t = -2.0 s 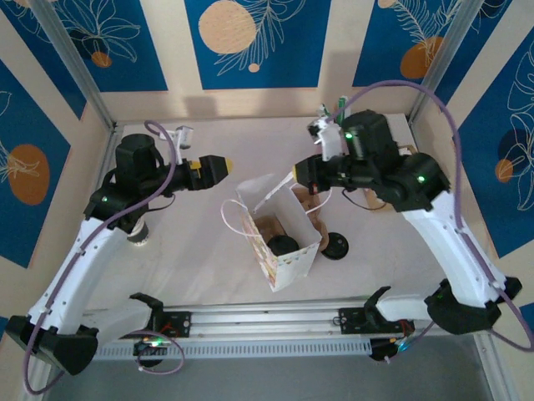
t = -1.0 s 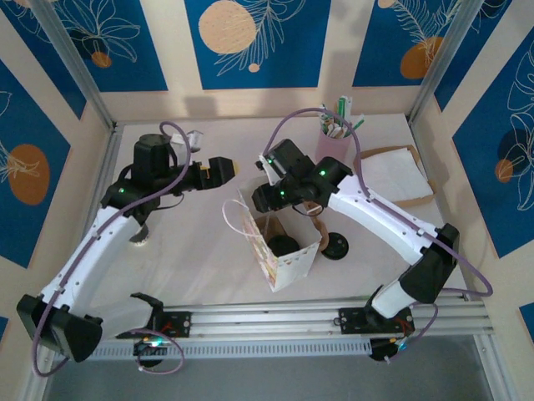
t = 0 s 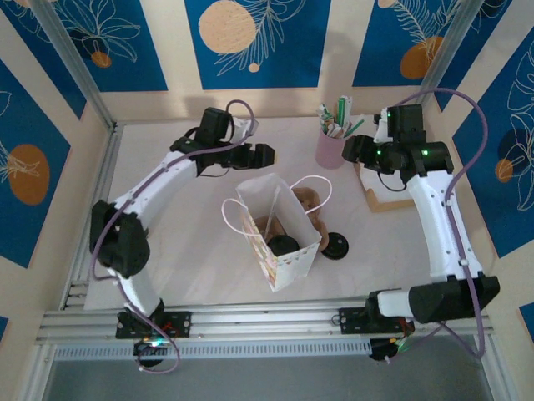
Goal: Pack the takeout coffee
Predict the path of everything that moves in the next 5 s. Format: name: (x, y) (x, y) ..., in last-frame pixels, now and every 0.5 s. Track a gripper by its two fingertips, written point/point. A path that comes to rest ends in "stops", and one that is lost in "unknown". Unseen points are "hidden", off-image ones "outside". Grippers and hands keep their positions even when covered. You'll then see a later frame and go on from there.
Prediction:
white paper napkin: (395, 175) (395, 175) (395, 175) (395, 175) (394, 175) (394, 175) (393, 175) (393, 175) (393, 174) (393, 172) (391, 158)
robot's left gripper: (262, 162)/(277, 161) (285, 157)/(296, 154) (287, 158)/(297, 155) (287, 157)/(298, 155) (288, 157)/(298, 154) (288, 157)/(297, 154) (288, 157)/(297, 154) (288, 157)/(297, 154) (288, 157)/(297, 155) (287, 157)/(297, 154) (284, 150)/(296, 148)
robot's right gripper: (347, 151)/(367, 157) (361, 156)/(376, 163) (383, 162)/(395, 168) (384, 167)/(395, 171) (383, 174)/(394, 177) (386, 175)/(391, 176) (388, 175)/(390, 175) (388, 172)/(391, 173) (391, 169)/(392, 169) (393, 166)/(393, 166) (400, 152)/(401, 152)

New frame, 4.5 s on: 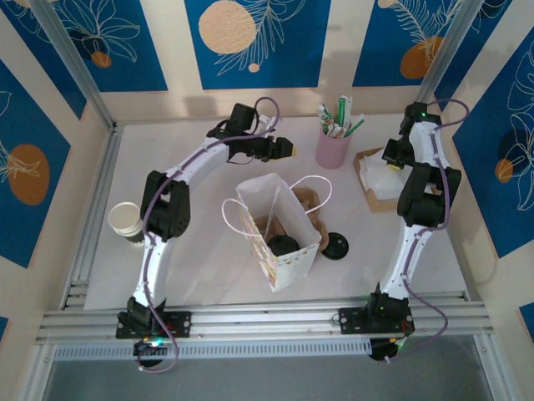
white paper napkin: (393, 172) (391, 158) (389, 143) (365, 129) (310, 131) (288, 144) (276, 152) (269, 151) (262, 147) stops
robot's left gripper: (287, 157)/(297, 154) (284, 149)/(296, 147) (277, 137)/(294, 136) (268, 123)/(286, 125) (265, 129)/(283, 131) (265, 133)/(280, 130) (272, 129)/(277, 124) (274, 126)/(274, 126) (272, 123)/(272, 123) (268, 117)/(268, 117) (268, 126)/(267, 120)
robot's right gripper: (393, 166)/(393, 166) (400, 151)/(401, 152) (393, 139)/(394, 139) (371, 123)/(372, 124) (322, 127)/(322, 127) (286, 140)/(286, 140) (270, 147)/(271, 148) (268, 149)/(268, 149) (264, 152)/(276, 154) (252, 153)/(265, 153) (257, 151)/(258, 151)

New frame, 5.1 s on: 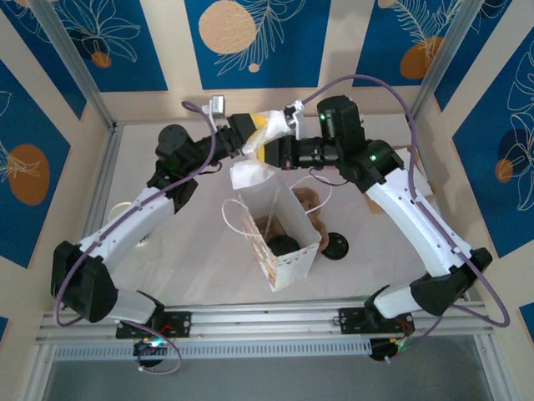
white paper napkin: (262, 147) (262, 173) (263, 198) (266, 214) (267, 221) (266, 221) (265, 220) (264, 216) (263, 214) stops
robot's left gripper: (264, 129)/(264, 119) (222, 132)/(229, 120) (219, 142)/(228, 130) (220, 143)/(229, 131) (220, 144)/(229, 132) (220, 144)/(229, 132) (220, 143)/(229, 131) (221, 144)/(229, 131) (218, 149)/(230, 137) (196, 153)/(216, 145) (195, 191)/(222, 187)
robot's right gripper: (258, 155)/(259, 155) (266, 185)/(267, 184) (270, 201)/(271, 200) (263, 216)/(264, 216) (262, 224)/(263, 224) (262, 227)/(263, 227) (258, 229)/(266, 226) (253, 219)/(272, 212) (253, 209)/(283, 197) (292, 182)/(324, 172) (342, 181)/(374, 185)

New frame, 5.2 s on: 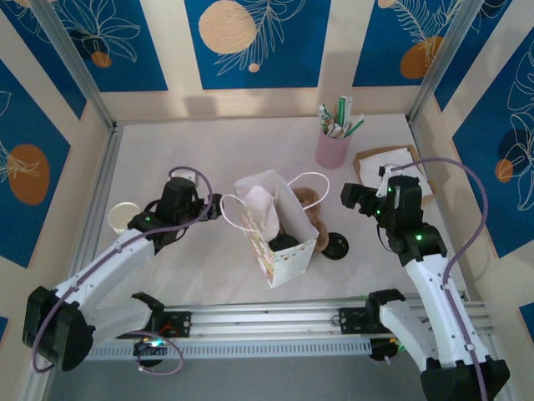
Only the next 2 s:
robot's left gripper: (187, 201)/(217, 199) (177, 192)/(208, 197) (173, 185)/(202, 191) (162, 187)/(191, 191) (163, 191)/(191, 194)
robot's right gripper: (349, 187)/(380, 193) (359, 192)/(387, 201) (354, 186)/(381, 193) (338, 188)/(366, 189) (340, 187)/(367, 187)

